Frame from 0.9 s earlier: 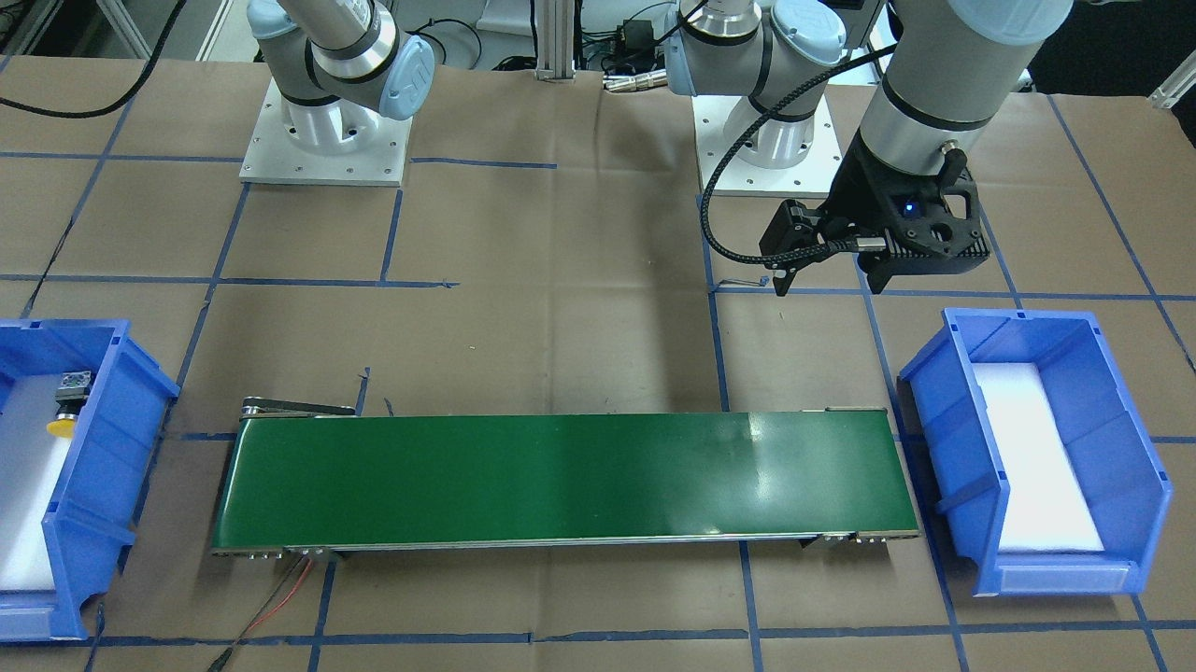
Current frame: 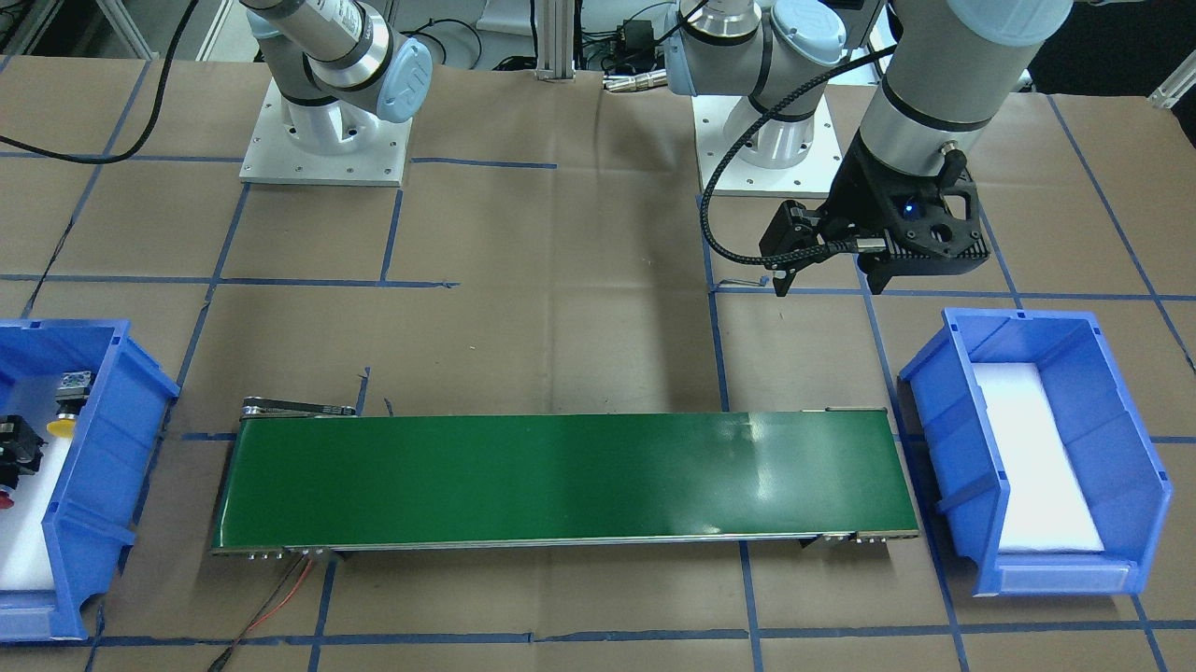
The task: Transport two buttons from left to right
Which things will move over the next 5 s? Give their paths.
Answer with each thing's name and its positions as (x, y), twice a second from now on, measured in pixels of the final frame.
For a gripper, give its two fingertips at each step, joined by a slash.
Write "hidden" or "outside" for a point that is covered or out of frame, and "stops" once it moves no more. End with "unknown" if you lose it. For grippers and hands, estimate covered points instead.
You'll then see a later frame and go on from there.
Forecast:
red push button: (4, 480) (27, 486) stops
robot's right gripper: (34, 465)/outside (56, 478)/(21, 485) (69, 484)/(2, 498) (30, 468)/outside (35, 432)/outside (175, 376)/(80, 362) (293, 317)/(200, 303) (320, 270)/(228, 258) stops

